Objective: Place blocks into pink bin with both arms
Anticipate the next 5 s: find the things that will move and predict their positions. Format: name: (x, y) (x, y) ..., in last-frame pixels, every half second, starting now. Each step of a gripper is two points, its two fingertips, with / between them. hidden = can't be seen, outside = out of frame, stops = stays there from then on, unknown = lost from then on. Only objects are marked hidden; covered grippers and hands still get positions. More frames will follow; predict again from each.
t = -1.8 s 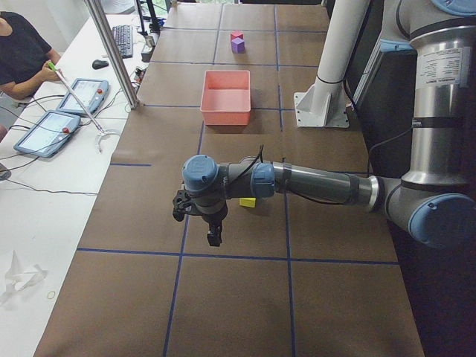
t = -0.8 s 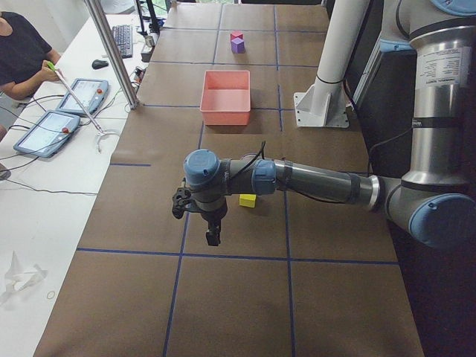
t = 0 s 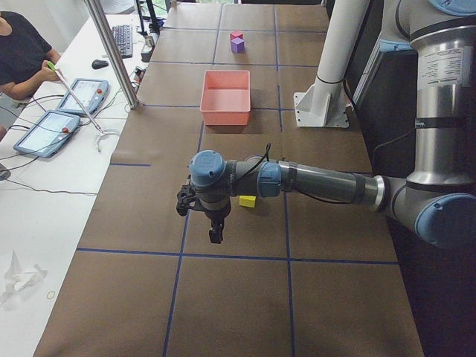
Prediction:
red block: (237, 38) (237, 38) (237, 38) (237, 38) (237, 38) (235, 38) (232, 36) (228, 35) (226, 40) (227, 59) (227, 77)
robot's left gripper: (220, 239)/(224, 213) (218, 236)/(224, 211) (219, 231)/(224, 206) (219, 232)/(224, 206) (219, 230)/(225, 205) (218, 228)/(223, 202) (213, 207)/(219, 184) (221, 196)/(228, 176) (228, 195)/(232, 176) (237, 199)/(239, 180) (242, 201)/(245, 183)
robot's right gripper: (243, 6)/(242, 1) (242, 14)/(238, 10) (241, 26)/(233, 21) (242, 35)/(234, 30) (242, 39)/(234, 35) (241, 40)/(235, 37) (239, 27)/(234, 24) (231, 26)/(229, 22) (228, 45)/(228, 42) (227, 65)/(228, 61) (230, 80)/(231, 75)

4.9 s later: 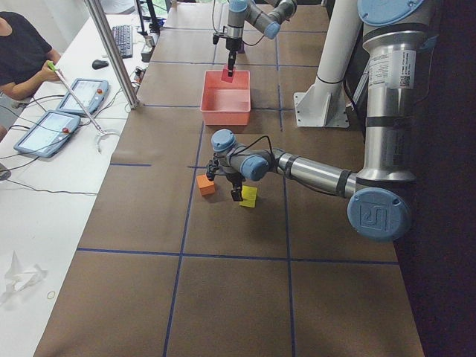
red block: (228, 74) (225, 87) (223, 97) (223, 97) (223, 97) (223, 97) (223, 97) (223, 97) (223, 97) (223, 97) hidden
yellow block: (248, 196) (248, 198) (245, 188) (236, 153) (226, 118) (220, 95) (220, 102) (220, 107) (220, 107) (220, 107) hidden
robot's left gripper: (241, 200)/(243, 182) (244, 205)/(247, 188) (247, 206)/(248, 195) (240, 171)/(241, 160) (221, 115)/(220, 104) (219, 97)/(218, 88) (226, 96)/(225, 86) (226, 97)/(225, 82) (225, 95)/(225, 79) (221, 91)/(221, 75) (199, 90)/(198, 72)
robot's right gripper: (230, 78)/(231, 73) (228, 77)/(230, 70) (219, 55)/(222, 49) (219, 47)/(220, 41) (225, 42)/(224, 34) (231, 40)/(227, 32) (235, 40)/(228, 33) (238, 43)/(230, 37) (239, 48)/(231, 44) (240, 50)/(235, 47) (234, 46)/(230, 43)

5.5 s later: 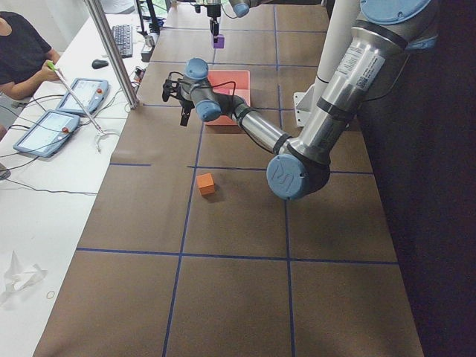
purple block: (219, 41) (223, 59) (228, 75) (235, 85) (235, 86) (235, 86) (235, 86) (235, 86) (235, 86) (235, 86) hidden
orange block: (205, 184) (205, 184) (205, 184) (205, 184) (205, 184) (205, 184) (205, 184) (203, 167) (201, 140) (199, 120) hidden
robot's left gripper: (184, 125)/(187, 108) (184, 152)/(190, 135) (179, 169)/(188, 153) (189, 183)/(194, 165) (208, 191)/(207, 173) (214, 189)/(211, 171) (210, 189)/(207, 172) (209, 189)/(206, 177) (202, 165)/(201, 155) (210, 112)/(208, 102) (231, 93)/(228, 83)
robot's right gripper: (216, 45)/(214, 43) (214, 62)/(215, 60) (224, 77)/(225, 74) (227, 72)/(228, 67) (220, 63)/(222, 59) (220, 62)/(221, 58) (220, 62)/(222, 58) (221, 62)/(222, 58) (223, 58)/(224, 54) (223, 47)/(225, 43) (223, 47)/(225, 42)

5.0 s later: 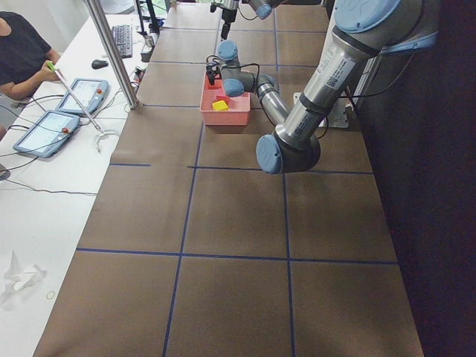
robot's left gripper: (232, 94)/(229, 83) (236, 95)/(233, 79) (217, 101)/(214, 83) (201, 137)/(204, 119) (192, 186)/(201, 169) (190, 214)/(201, 194) (192, 227)/(203, 205) (203, 241)/(212, 216) (205, 240)/(213, 215) (209, 244)/(217, 219) (210, 243)/(218, 218)
robot's right gripper: (223, 47)/(225, 42) (222, 46)/(224, 42) (222, 40)/(225, 35) (228, 28)/(228, 21) (234, 17)/(233, 11) (237, 9)/(237, 4) (239, 8)/(239, 3) (242, 9)/(241, 3) (244, 9)/(244, 4) (245, 5)/outside (245, 3)/outside

